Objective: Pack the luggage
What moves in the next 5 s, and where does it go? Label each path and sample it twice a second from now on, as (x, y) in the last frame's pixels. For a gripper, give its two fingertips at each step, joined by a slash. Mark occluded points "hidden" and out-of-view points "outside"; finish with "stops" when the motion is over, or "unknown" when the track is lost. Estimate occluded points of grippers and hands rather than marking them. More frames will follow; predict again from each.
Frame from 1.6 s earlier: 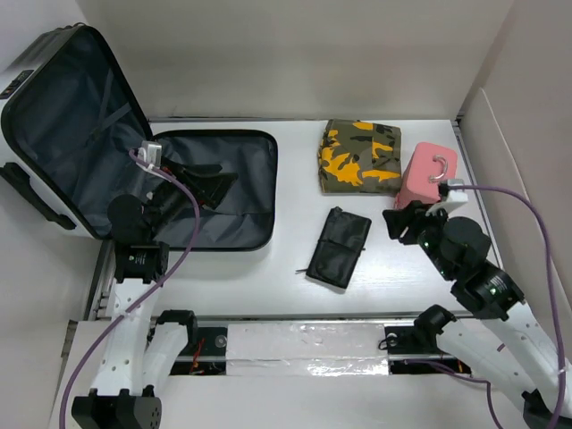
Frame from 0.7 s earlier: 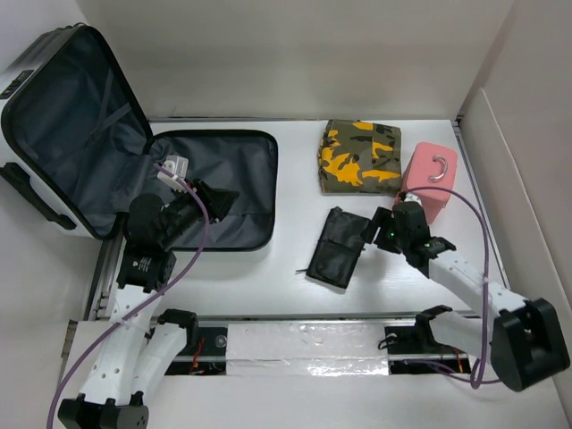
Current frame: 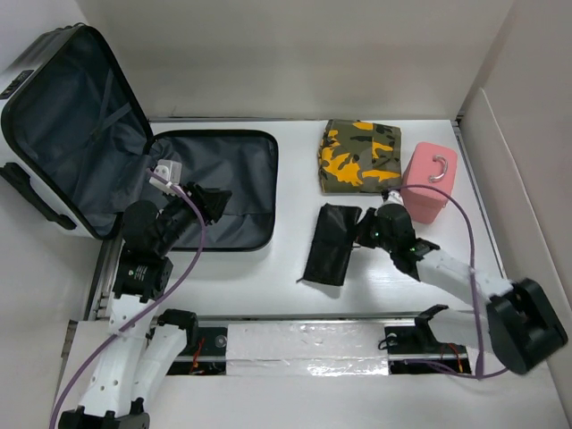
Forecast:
black zip pouch: (332, 245) (249, 206) (196, 195) (189, 212) (189, 212) (189, 212) (189, 212) (189, 212) (190, 213) stops
pink case with metal handle: (426, 182) (426, 182) (426, 182) (426, 182) (426, 182) (422, 178) (410, 168) (399, 158) (322, 154) (268, 167) (233, 175)
robot's left gripper: (220, 188)/(228, 189) (205, 185)/(214, 186) (198, 184)/(208, 184) (210, 186)/(220, 187) (211, 186)/(221, 187) (212, 186)/(222, 187) (212, 186)/(222, 187) (212, 186)/(222, 187) (210, 186)/(220, 187) stops
robot's right gripper: (350, 229)/(350, 229) (296, 146)/(296, 146) (229, 181)/(250, 179) (422, 141)/(434, 149) (456, 162)/(467, 172) (445, 164)/(451, 169) (446, 166)/(448, 168) (433, 140)/(435, 142) (283, 117)/(285, 116) (239, 156)/(241, 156) (230, 155)/(232, 155)

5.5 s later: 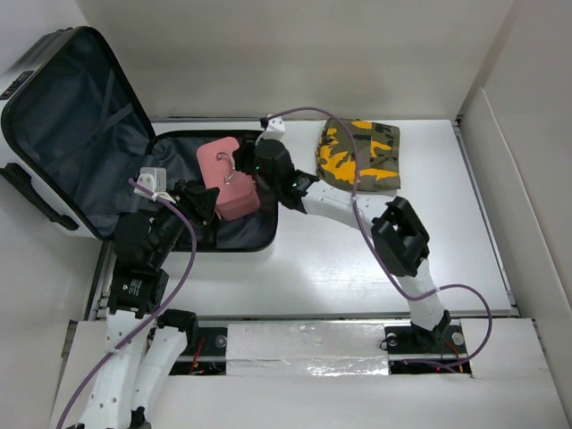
folded camouflage garment: (358, 156) (358, 156) (358, 156) (358, 156) (359, 156) (360, 156) (362, 157) (377, 167) (391, 192) (390, 192) (386, 190)
robot's left gripper: (206, 185)/(216, 186) (206, 185)/(216, 186) (203, 184)/(213, 185) (224, 181)/(224, 181) (318, 154)/(336, 154) (328, 189)/(349, 185) (326, 192)/(345, 186) (338, 183)/(357, 177) (329, 192)/(348, 186) (344, 196)/(364, 188) (350, 187)/(350, 187)
robot's right gripper: (236, 151)/(247, 151) (216, 161)/(220, 161) (186, 188)/(194, 184) (316, 145)/(316, 145) (392, 172)/(398, 175) (411, 158)/(424, 166) (389, 180)/(392, 182) (380, 205)/(380, 205) (359, 218)/(368, 224) (372, 202)/(385, 206) (381, 194)/(393, 196)

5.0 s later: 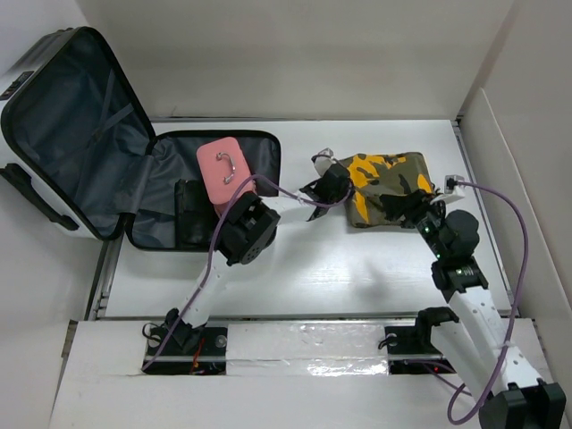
folded camouflage garment: (386, 190) (371, 171) (287, 111) (211, 106) (184, 143) (175, 168) (173, 176) (202, 162) (198, 190) (203, 189) (198, 184)
robot's left gripper: (350, 187)/(350, 187) (358, 160)/(358, 160) (279, 70)/(280, 69) (179, 70)/(179, 69) (142, 128)/(143, 127) (158, 201)/(158, 200) (159, 213)/(168, 197) (200, 164)/(201, 164) (175, 155)/(180, 150) (209, 182)/(214, 179) (202, 168)/(208, 162)
robot's right gripper: (381, 194)/(393, 196) (385, 190)/(398, 192) (379, 191)/(393, 192) (369, 196)/(381, 195) (361, 200)/(372, 197) (355, 202)/(367, 199) (348, 203)/(357, 200) (337, 194)/(344, 190) (331, 196)/(342, 190) (316, 206)/(318, 206) (303, 209)/(307, 207)

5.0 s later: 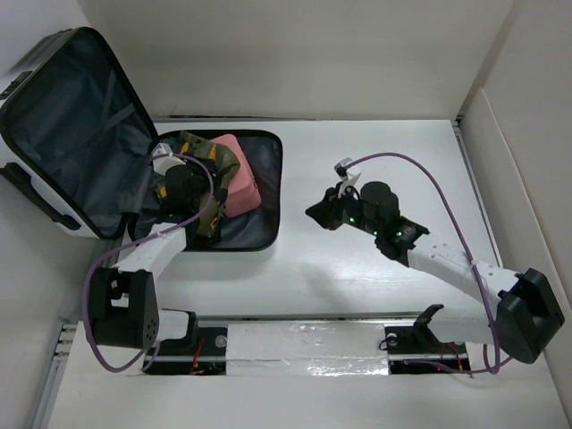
pink case with metal handle: (230, 175) (230, 177) (230, 177) (230, 177) (230, 177) (230, 177) (230, 177) (231, 177) (235, 175) (253, 163) (256, 159)
robot's left gripper: (203, 167)/(209, 162) (195, 178)/(207, 167) (196, 191)/(207, 181) (194, 193)/(205, 184) (195, 194)/(206, 186) (195, 195)/(205, 187) (196, 195)/(205, 187) (197, 199)/(207, 191) (196, 199)/(206, 190) (197, 197)/(206, 188) (204, 198)/(213, 189)
robot's right gripper: (305, 210)/(308, 208) (253, 173)/(265, 168) (235, 170)/(248, 165) (232, 168)/(246, 161) (226, 165)/(230, 163) (225, 165)/(233, 161) (234, 162)/(242, 158) (234, 159)/(240, 157) (241, 157)/(244, 156) (273, 107)/(274, 107) (257, 83)/(275, 79)

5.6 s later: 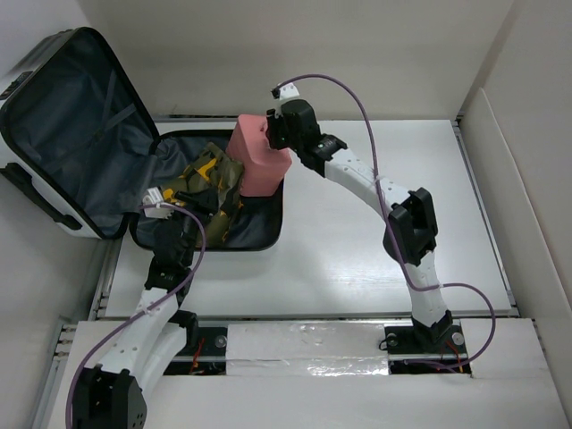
pink case with metal handle: (258, 156) (258, 148) (270, 93) (219, 178) (224, 172) (229, 164) (215, 177) (211, 181) (206, 186) stops
folded camouflage garment: (202, 194) (202, 195) (219, 197) stops
robot's left gripper: (203, 196)/(212, 187) (203, 197)/(212, 188) (212, 200)/(221, 191) (192, 193)/(199, 186) (193, 195)/(200, 188) (192, 193)/(198, 186) (178, 187)/(184, 180) (163, 181)/(170, 173) (145, 187)/(153, 177) (108, 185)/(116, 174) (71, 169)/(86, 150)
robot's right gripper: (268, 132)/(273, 131) (267, 118)/(270, 117) (267, 68)/(270, 67) (218, 153)/(220, 151) (221, 148)/(223, 146) (235, 129)/(237, 127) (190, 182)/(192, 180) (178, 212)/(188, 198) (180, 204)/(197, 180) (257, 201)/(257, 201) (310, 202)/(311, 202)

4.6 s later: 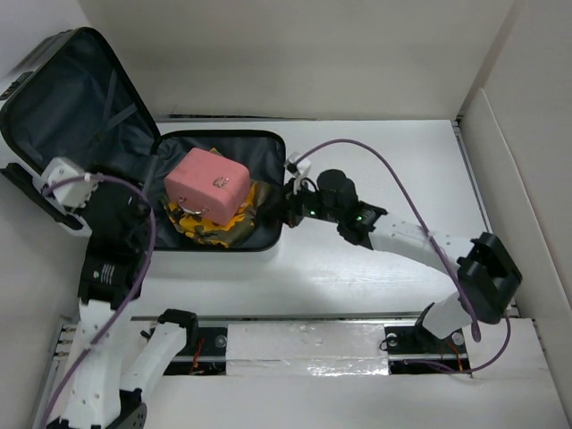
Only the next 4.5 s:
folded camouflage garment: (216, 198) (216, 198) (216, 198) (216, 198) (216, 198) (218, 197) (222, 196) (229, 195) (235, 194) (236, 194)
hard-shell suitcase: (137, 147) (137, 147) (137, 147) (137, 147) (137, 147) (146, 146) (165, 148) (197, 154) (229, 161) (231, 162)
robot's left gripper: (106, 179)/(115, 166) (65, 183)/(80, 163) (52, 208)/(68, 188) (49, 176)/(60, 158) (45, 183)/(51, 167) (41, 177)/(41, 177) (106, 183)/(108, 182) (222, 172)/(223, 172) (218, 165)/(239, 177) (144, 175)/(159, 158)
robot's right gripper: (266, 207)/(266, 207) (313, 204)/(313, 203) (306, 212)/(306, 212) (296, 227)/(296, 227) (295, 229)/(295, 229) (295, 229)/(295, 229) (291, 228)/(291, 228) (312, 199)/(312, 199) (329, 185)/(333, 185) (326, 154)/(327, 154)

